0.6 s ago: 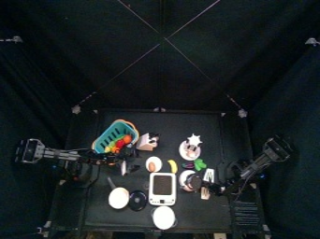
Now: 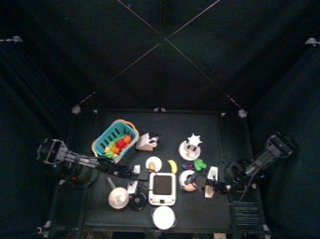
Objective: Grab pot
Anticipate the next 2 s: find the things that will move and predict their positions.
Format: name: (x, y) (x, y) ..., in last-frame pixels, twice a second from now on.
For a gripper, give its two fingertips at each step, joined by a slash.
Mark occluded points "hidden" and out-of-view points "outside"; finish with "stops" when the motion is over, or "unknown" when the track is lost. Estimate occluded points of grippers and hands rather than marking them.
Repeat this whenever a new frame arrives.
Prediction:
left gripper: (149, 189)/(149, 189) (160, 203)/(159, 203) (165, 207)/(162, 209) stops
right gripper: (190, 183)/(190, 183) (194, 175)/(194, 175) stops

